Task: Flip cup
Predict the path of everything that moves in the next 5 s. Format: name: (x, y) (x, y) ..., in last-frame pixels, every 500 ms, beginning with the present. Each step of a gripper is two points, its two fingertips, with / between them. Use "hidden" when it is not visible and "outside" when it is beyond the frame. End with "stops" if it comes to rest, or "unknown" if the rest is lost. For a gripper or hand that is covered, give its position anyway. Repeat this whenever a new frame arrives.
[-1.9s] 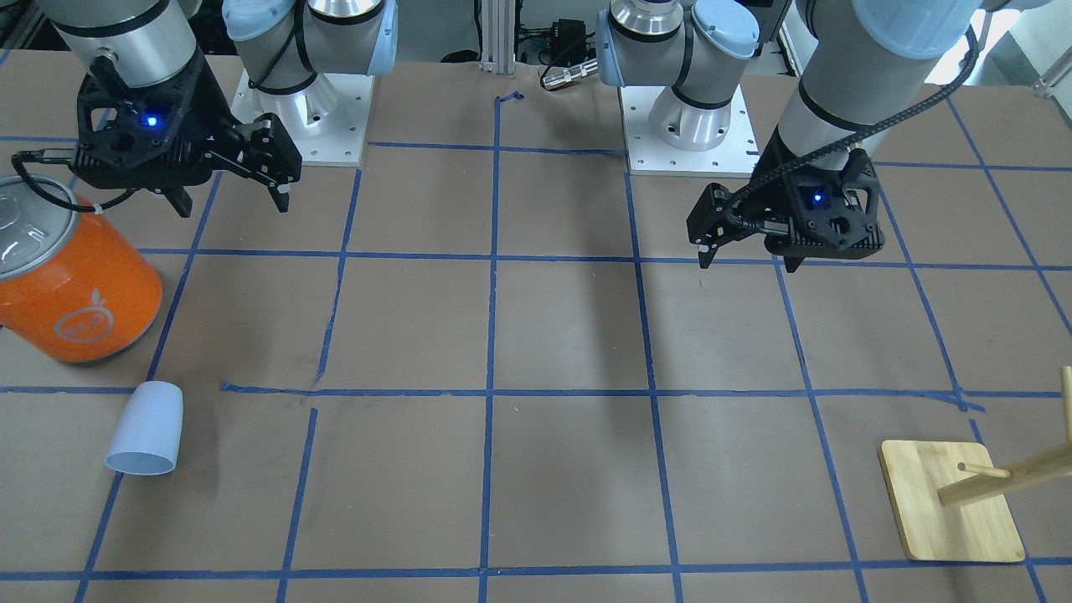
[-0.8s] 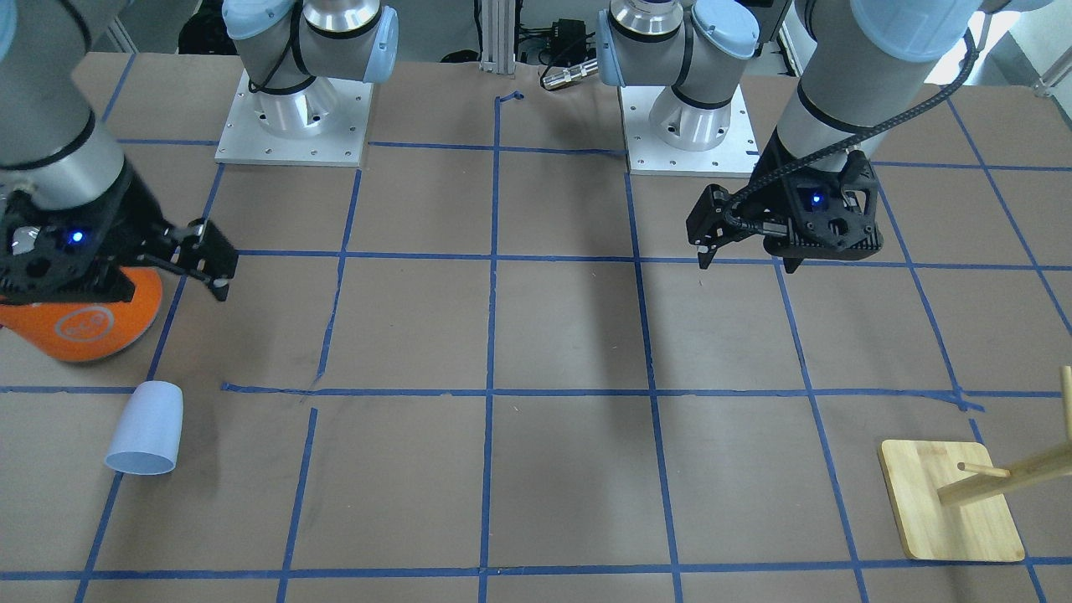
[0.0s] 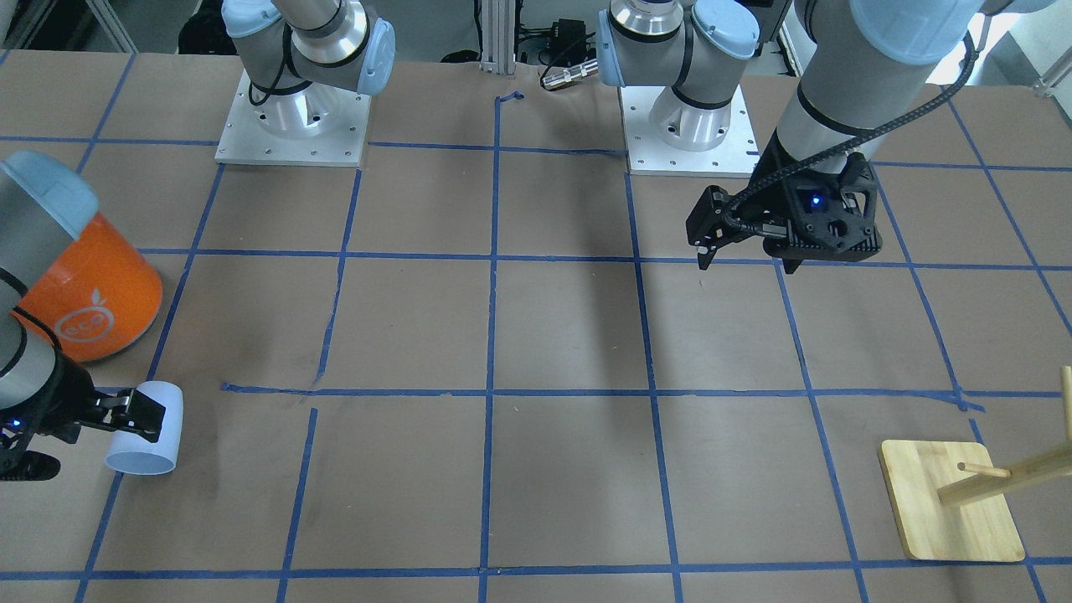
light blue cup: (146, 429) (146, 429) (146, 429) (146, 429) (146, 429) (146, 429) (173, 432) (289, 438) (447, 415) (493, 403) (511, 393)
robot's left gripper: (781, 268)/(704, 265) (781, 268)/(704, 265) (781, 268)/(704, 265) (781, 269)/(704, 266) (781, 269)/(704, 266) (782, 268)/(704, 266) (782, 268)/(704, 266) (784, 268)/(706, 266) (797, 269)/(719, 267) (804, 270)/(727, 268) (805, 270)/(728, 269)
robot's right gripper: (153, 433)/(78, 434) (162, 444)/(90, 453) (179, 439)/(111, 449) (178, 446)/(110, 455) (185, 447)/(119, 455) (183, 447)/(123, 454) (181, 444)/(120, 453) (320, 431)/(258, 460) (487, 398)/(447, 437) (548, 378)/(526, 422) (551, 367)/(542, 412)

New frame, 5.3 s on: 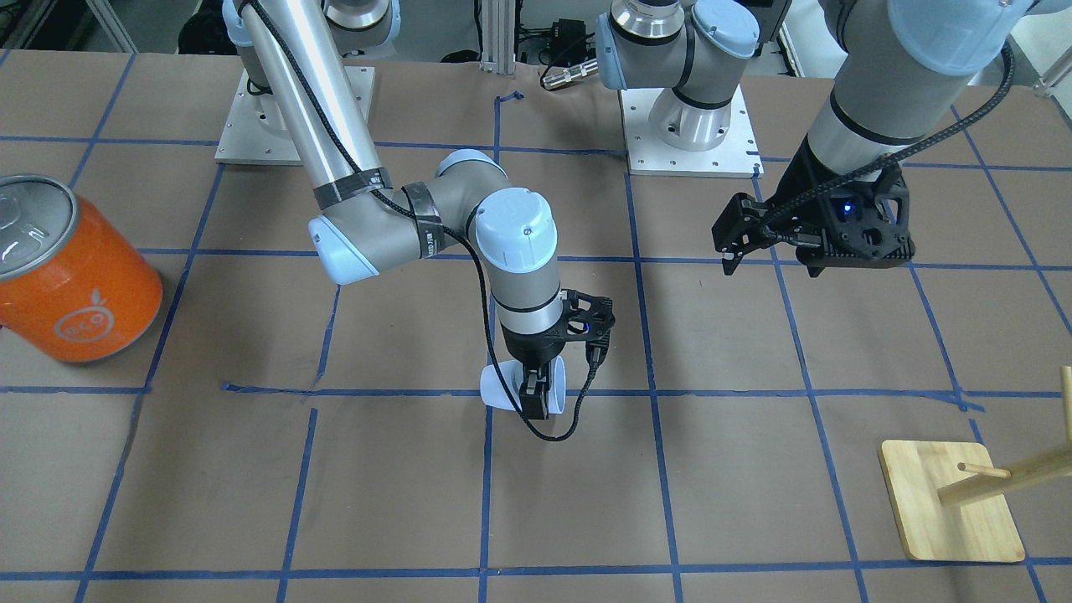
light blue cup: (523, 387) (524, 389) (533, 394) (534, 395) (534, 395) (534, 395) (534, 395) (534, 395) (534, 395) (534, 395) (548, 402)
robot's left gripper: (804, 272)/(728, 271) (803, 276)/(726, 275) (802, 275)/(726, 273) (803, 274)/(726, 273) (791, 279)/(717, 278) (753, 315)/(685, 312) (698, 357)/(638, 350) (632, 375)/(582, 368) (593, 393)/(543, 386) (559, 384)/(514, 379) (541, 391)/(524, 391)
robot's right gripper: (548, 366)/(542, 411) (549, 366)/(544, 413) (538, 347)/(529, 402) (459, 322)/(427, 382) (355, 235)/(291, 286) (314, 188)/(224, 213) (301, 185)/(207, 199) (305, 188)/(213, 194) (294, 192)/(202, 196) (269, 203)/(178, 204) (266, 204)/(175, 205)

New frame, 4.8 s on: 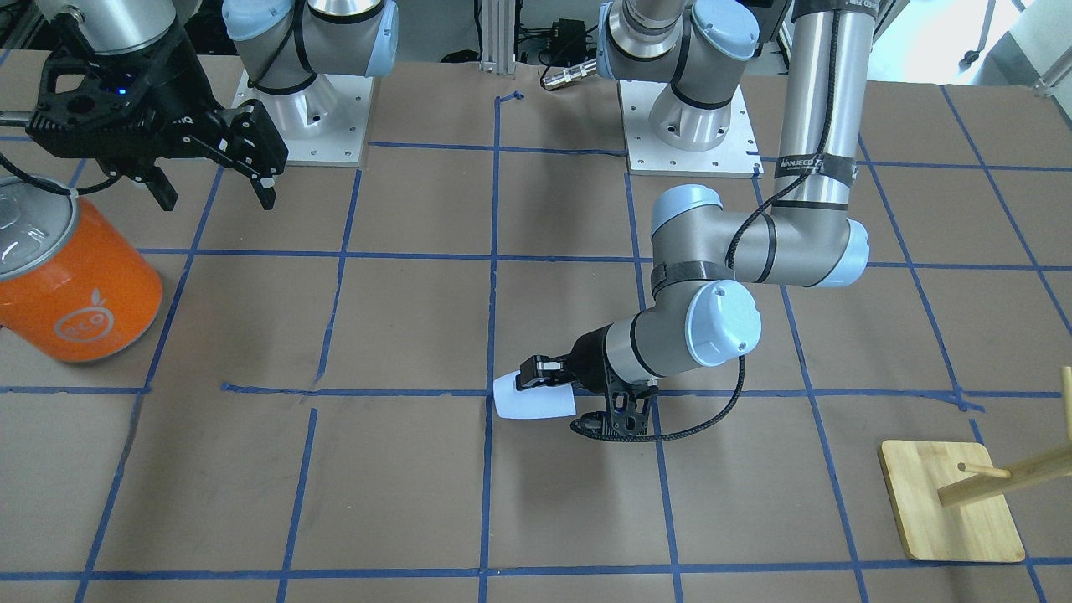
light blue cup: (534, 395) (567, 411) (642, 440) (707, 461) (742, 467) (757, 470) stops
robot's left gripper: (544, 384)/(519, 384) (550, 409)/(545, 410) (622, 441)/(617, 442) (693, 470)/(687, 471) (733, 475)/(727, 476) (732, 476)/(726, 477) (730, 479)/(725, 479) (763, 463)/(714, 468) (788, 397)/(715, 408) (774, 310)/(699, 317) (779, 236)/(703, 241)

